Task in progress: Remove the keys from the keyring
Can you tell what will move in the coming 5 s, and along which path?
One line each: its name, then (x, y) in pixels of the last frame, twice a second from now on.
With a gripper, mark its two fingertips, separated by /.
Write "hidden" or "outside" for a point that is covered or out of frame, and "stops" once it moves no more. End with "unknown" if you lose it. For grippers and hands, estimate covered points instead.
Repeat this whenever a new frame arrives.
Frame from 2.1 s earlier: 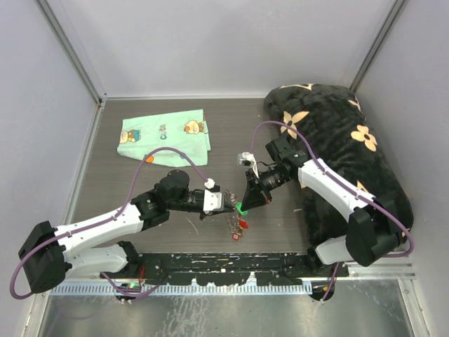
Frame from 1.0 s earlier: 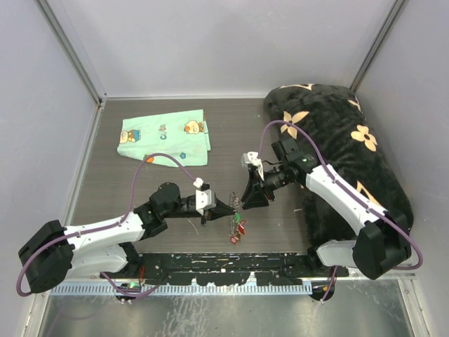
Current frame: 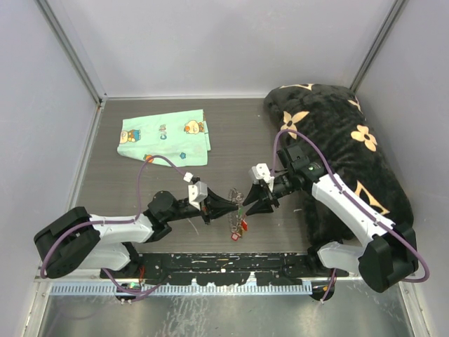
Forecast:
metal keyring with red and green tagged keys: (237, 214) (239, 216) (239, 215) (243, 218) stops
robot's left gripper: (238, 205)/(238, 206) (240, 207)/(241, 208) (240, 206)/(241, 207) (231, 200)/(233, 213) (224, 204)/(226, 216) (237, 215)/(238, 223) (244, 211)/(246, 218) (246, 209)/(248, 216) (246, 208)/(248, 214) (246, 210)/(247, 212) (246, 209)/(246, 210)
robot's right gripper: (246, 213)/(243, 205) (243, 209)/(241, 203) (241, 206)/(241, 206) (245, 210)/(245, 210) (248, 210)/(248, 210) stops

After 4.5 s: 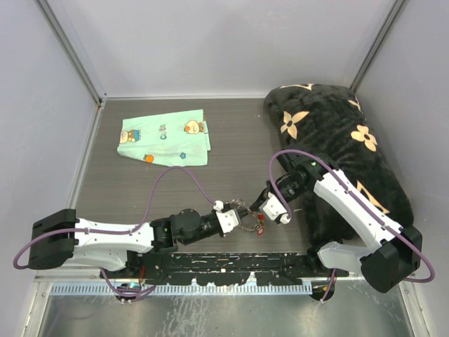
metal keyring with red and green tagged keys: (247, 216) (245, 217) (243, 217) (243, 215) (243, 213) (243, 214) (238, 213) (232, 213) (236, 219) stops
robot's left gripper: (246, 210)/(247, 212) (246, 209)/(246, 210) (239, 203)/(243, 213) (243, 206)/(246, 214) (244, 204)/(246, 210) (245, 205)/(246, 206) (237, 209)/(237, 210) (233, 208)/(233, 209) (235, 212)/(236, 214) stops
robot's right gripper: (250, 210)/(250, 210) (250, 209)/(250, 209) (247, 208)/(247, 208) (247, 207)/(247, 207) (246, 206)/(246, 206) (246, 205)/(246, 205) (251, 207)/(247, 195) (246, 211)/(243, 201) (242, 217)/(238, 206) (242, 216)/(238, 204) (242, 217)/(239, 208)

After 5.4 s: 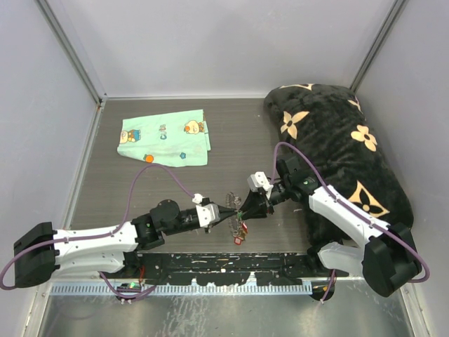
metal keyring with red and green tagged keys: (236, 218) (235, 216) (236, 213) (236, 207) (237, 204) (238, 199) (239, 194) stops
robot's left gripper: (236, 210)/(237, 211) (234, 207)/(234, 208) (236, 206)/(236, 207) (236, 199)/(237, 201) (237, 194)/(238, 196) (237, 188)/(238, 189) (238, 183)/(239, 184) stops
robot's right gripper: (240, 218)/(238, 214) (242, 210)/(242, 209) (245, 206)/(245, 205) (241, 206)/(240, 205) (238, 201)/(238, 200) (236, 197)/(236, 195) (236, 193)/(236, 189) (237, 188)/(237, 188) (238, 196)/(238, 189) (241, 205)/(239, 194) (250, 186)/(250, 172)

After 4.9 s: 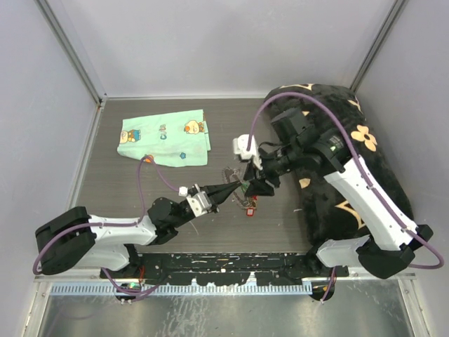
metal keyring with red and green tagged keys: (239, 190) (235, 193) (238, 201) (239, 203) (241, 203) (240, 204) (243, 205) (249, 202) (250, 205) (248, 205) (246, 204)
robot's left gripper: (239, 181)/(240, 182) (233, 185)/(234, 187) (237, 193)/(238, 194) (239, 194)/(240, 196) (240, 195)/(241, 196) (236, 188)/(240, 198) (225, 195)/(229, 206) (240, 197)/(242, 204) (246, 193)/(248, 199) (248, 194)/(250, 197) (249, 195)/(249, 196)
robot's right gripper: (246, 194)/(245, 179) (253, 190)/(251, 180) (246, 192)/(243, 184) (243, 197)/(240, 192) (242, 197)/(240, 193) (242, 195)/(242, 195) (248, 197)/(248, 197) stops

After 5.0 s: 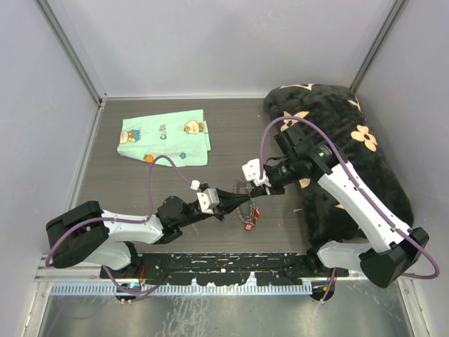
metal keyring with red and green tagged keys: (246, 204) (242, 206) (237, 206) (238, 208) (240, 208) (241, 210) (242, 211) (239, 213) stops
robot's left gripper: (249, 195)/(249, 196) (241, 196)/(242, 197) (238, 199)/(239, 200) (240, 201)/(240, 202) (241, 201)/(241, 202) (241, 203)/(241, 204) (242, 204)/(242, 205) (242, 205)/(242, 206) (240, 204)/(240, 205) (238, 202)/(238, 204) (236, 202)/(237, 203)
robot's right gripper: (251, 196)/(250, 195) (254, 205)/(251, 190) (251, 200)/(249, 192) (247, 209)/(244, 197) (246, 212)/(243, 202) (247, 211)/(243, 201) (245, 209)/(242, 202) (244, 209)/(243, 206) (245, 206)/(244, 205) (245, 205)/(244, 203) (244, 209)/(243, 206)

